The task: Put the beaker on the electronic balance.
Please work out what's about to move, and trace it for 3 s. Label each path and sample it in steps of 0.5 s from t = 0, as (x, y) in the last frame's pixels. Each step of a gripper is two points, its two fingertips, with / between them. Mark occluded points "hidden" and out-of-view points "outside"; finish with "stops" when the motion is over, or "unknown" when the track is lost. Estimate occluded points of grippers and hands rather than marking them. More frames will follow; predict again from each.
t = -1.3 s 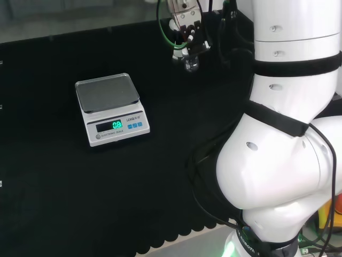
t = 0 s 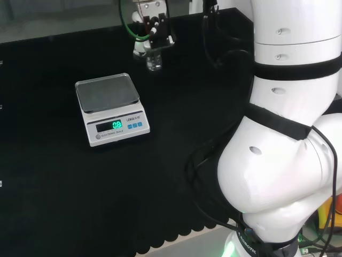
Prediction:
small clear beaker: (153, 59) (138, 63) (123, 69) (111, 78) (103, 86) (100, 89) (99, 89)
robot gripper: (143, 56)/(159, 51) (127, 59)/(143, 55) (112, 64)/(128, 60) (100, 73)/(117, 68) (91, 81)/(108, 76) (85, 85)/(105, 78) (82, 86)/(105, 77)

